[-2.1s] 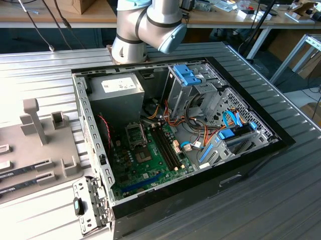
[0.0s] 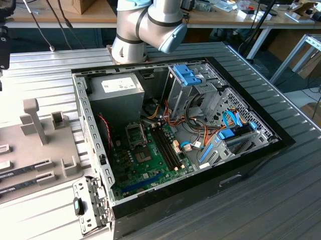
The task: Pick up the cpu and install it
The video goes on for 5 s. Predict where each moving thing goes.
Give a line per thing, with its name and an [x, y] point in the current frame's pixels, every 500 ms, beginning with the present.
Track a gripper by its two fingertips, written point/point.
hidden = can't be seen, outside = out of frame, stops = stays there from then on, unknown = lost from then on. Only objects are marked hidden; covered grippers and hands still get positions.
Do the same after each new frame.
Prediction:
silver square CPU chip: hidden hidden hidden [1, 87] [2, 87] [3, 86] [4, 86] [5, 86] [6, 86] [8, 86] [10, 86]
gripper: outside [1, 87]/outside [4, 86]/outside [6, 86]/outside [9, 86]/outside [11, 86]/outside [13, 85]/outside [15, 85]/outside [17, 85]/outside [21, 85]/outside [24, 84]/outside

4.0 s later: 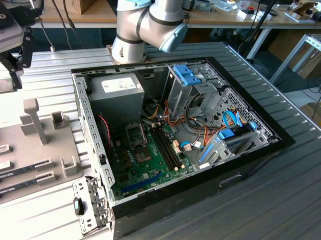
silver square CPU chip: [6, 86] [8, 86] [10, 86] [12, 86] [14, 86] [17, 85] [20, 85] [22, 85] [24, 85] [26, 85] [28, 85]
gripper: [17, 85]/outside [21, 85]/outside [24, 84]/outside [25, 84]/outside [27, 84]/[1, 88] [31, 84]/[6, 88] [33, 84]/[8, 88] [34, 84]/[9, 88] [36, 84]/[11, 87] [38, 84]/[14, 87] [40, 84]/[16, 87]

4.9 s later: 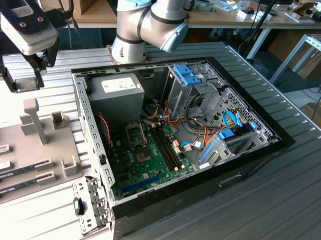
silver square CPU chip: [27, 85] [31, 85] [33, 84] [36, 84] [39, 84] [42, 84] [44, 84] [46, 84] [49, 84] [51, 84] [53, 84]
gripper: [39, 84]/[15, 87] [42, 84]/[18, 87] [45, 83]/[21, 87] [48, 83]/[24, 87] [50, 83]/[27, 87] [52, 83]/[29, 87] [54, 83]/[31, 87] [57, 83]/[34, 87] [59, 83]/[36, 87] [62, 83]/[39, 87] [64, 83]/[42, 87]

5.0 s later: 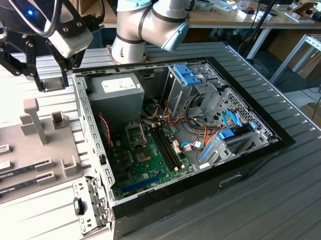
silver square CPU chip: [53, 84] [56, 84] [59, 84] [61, 84] [64, 84] [68, 85] [70, 85] [71, 85] [73, 85] [76, 85] [78, 85]
gripper: [64, 83]/[42, 87] [67, 83]/[45, 87] [69, 83]/[47, 87] [71, 84]/[50, 87] [75, 84]/[54, 87] [77, 84]/[56, 87] [79, 84]/[59, 87] [81, 84]/[61, 88] [83, 84]/[63, 88] [85, 85]/[66, 88] [87, 85]/[68, 88]

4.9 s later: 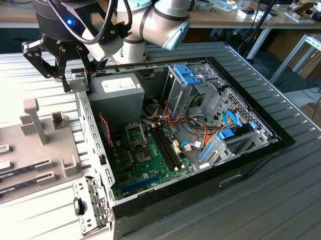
silver square CPU chip: [78, 85] [80, 85] [82, 86] [84, 86] [86, 86] [90, 86] [93, 86] [95, 87] [97, 87] [99, 87] [101, 88]
gripper: [87, 85]/[67, 88] [89, 85]/[69, 88] [91, 85]/[71, 88] [93, 85]/[74, 89] [95, 85]/[76, 89] [99, 86]/[80, 89] [101, 86]/[83, 89] [104, 86]/[85, 89] [105, 86]/[87, 90] [108, 87]/[90, 90] [110, 87]/[92, 90]

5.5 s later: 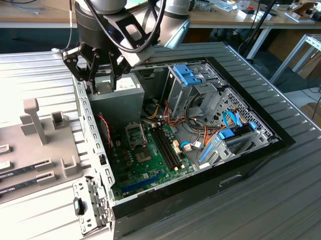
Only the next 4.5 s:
silver square CPU chip: [104, 88] [106, 88] [108, 88] [111, 89] [113, 89] [116, 89] [118, 90] [120, 90] [122, 91] [125, 92]
gripper: [112, 87]/[94, 90] [114, 87]/[97, 90] [116, 87]/[99, 91] [119, 88]/[102, 91] [121, 88]/[105, 91] [124, 88]/[107, 91] [125, 88]/[109, 91] [127, 89]/[111, 92] [129, 90]/[113, 93] [132, 91]/[116, 94]

